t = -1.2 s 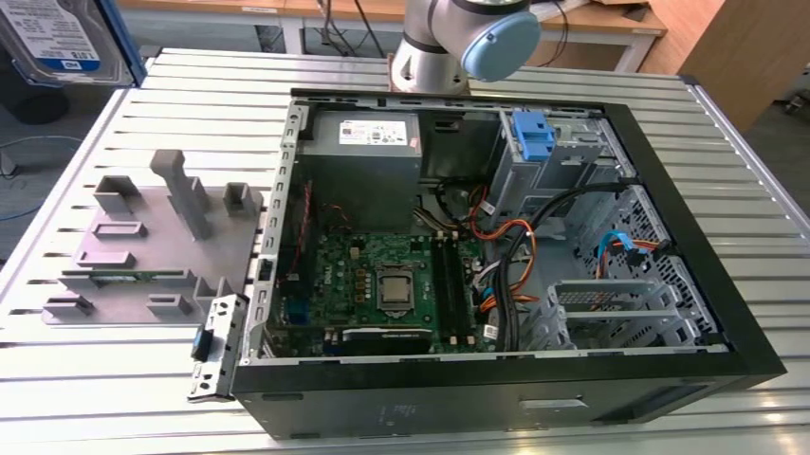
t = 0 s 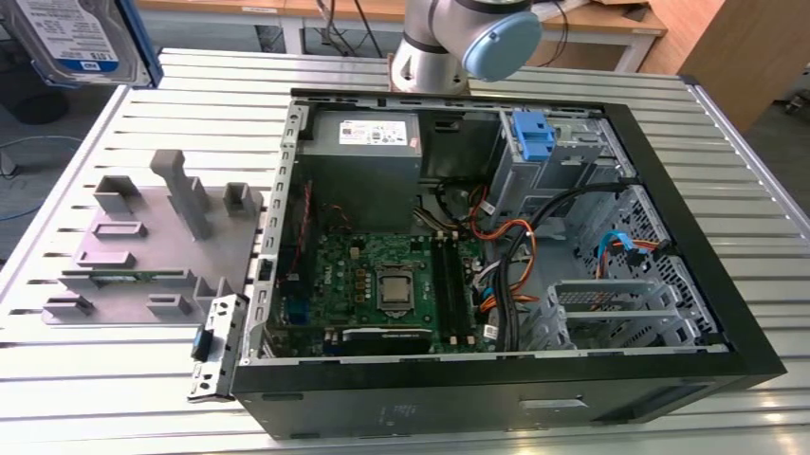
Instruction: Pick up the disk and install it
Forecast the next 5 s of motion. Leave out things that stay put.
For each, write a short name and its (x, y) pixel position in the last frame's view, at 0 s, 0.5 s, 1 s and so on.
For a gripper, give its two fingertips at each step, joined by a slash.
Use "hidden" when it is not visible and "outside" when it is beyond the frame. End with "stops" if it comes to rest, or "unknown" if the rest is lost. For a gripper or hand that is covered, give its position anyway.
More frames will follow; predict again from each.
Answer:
hard drive in blue caddy: (78, 28) (90, 28) (102, 28) (113, 29) (125, 29) (138, 29) (151, 29) (164, 29) (177, 30) (191, 30) (204, 30)

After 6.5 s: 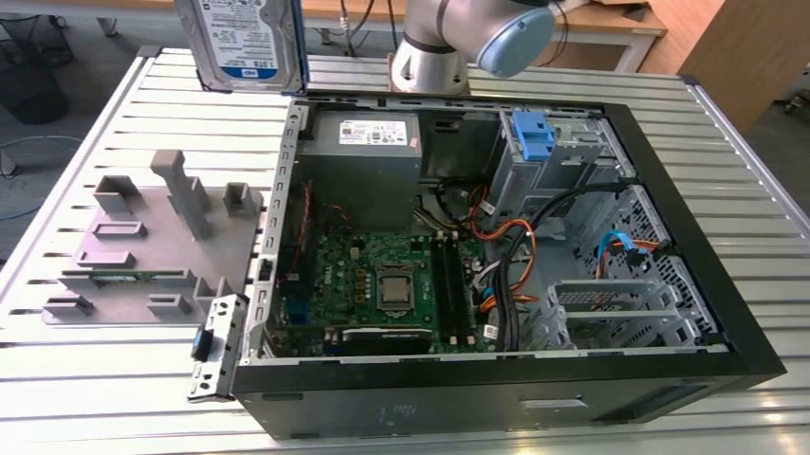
hard drive in blue caddy: (243, 30) (254, 31) (266, 32) (280, 32) (293, 32) (306, 32) (319, 33) (331, 33) (344, 33) (356, 33) (369, 33)

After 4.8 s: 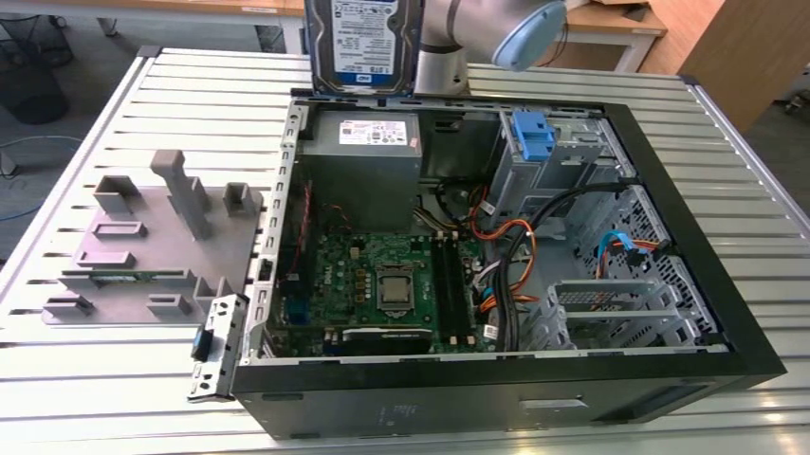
hard drive in blue caddy: (363, 33) (377, 33) (390, 34) (402, 34) (414, 34) (424, 34) (434, 35) (444, 35) stops

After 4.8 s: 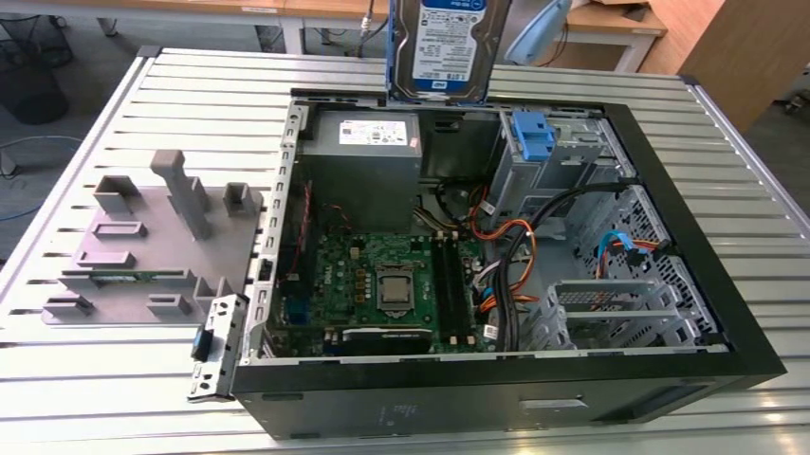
hard drive in blue caddy: (447, 39) (448, 42) (449, 44) (449, 47) (451, 50) (452, 53) (453, 56) (454, 59) (455, 61) stops
gripper: outside outside outside outside outside outside outside/(424, 2) outside/(425, 5) outside/(425, 8) stops

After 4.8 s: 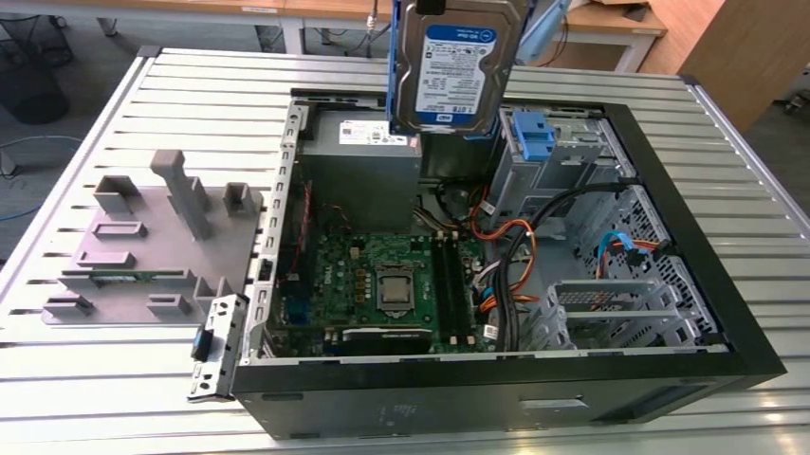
hard drive in blue caddy: (456, 66) (457, 68) (457, 68) (457, 68) (458, 73) (460, 78) (461, 83) (463, 88) (465, 94) (467, 102) (470, 109)
gripper: outside/(426, 13) outside/(426, 15) outside/(426, 16) outside/(426, 16) (425, 1)/(427, 18) (425, 6)/(428, 23) (427, 12)/(429, 31) (428, 20)/(430, 39) (429, 28)/(432, 47) (430, 35)/(433, 56) (432, 42)/(435, 64)

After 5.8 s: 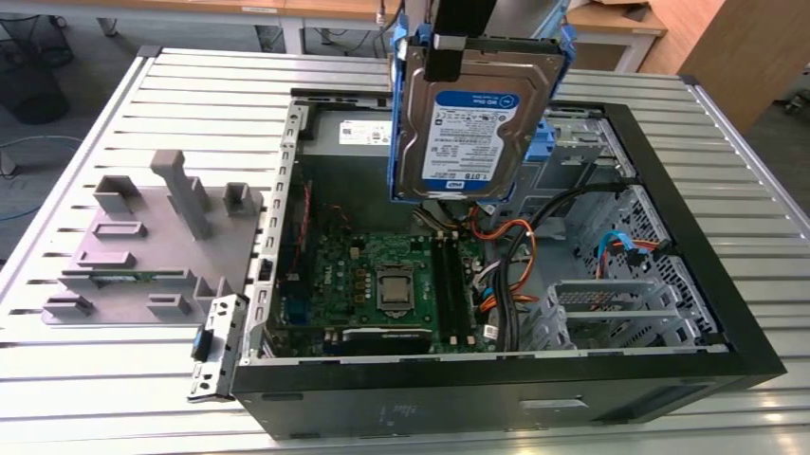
hard drive in blue caddy: (473, 121) (476, 131) (479, 142) (482, 152) (485, 163) (489, 177) (493, 191) (497, 203) (512, 209) (531, 214) (542, 216)
gripper: (434, 55)/(437, 78) (436, 64)/(439, 89) (438, 75)/(441, 101) (439, 86)/(443, 113) (441, 97)/(445, 126) (443, 109)/(448, 139) (445, 123)/(450, 155) (448, 134)/(452, 168) (459, 142)/(465, 176) (480, 145)/(487, 179) (507, 148)/(516, 182)

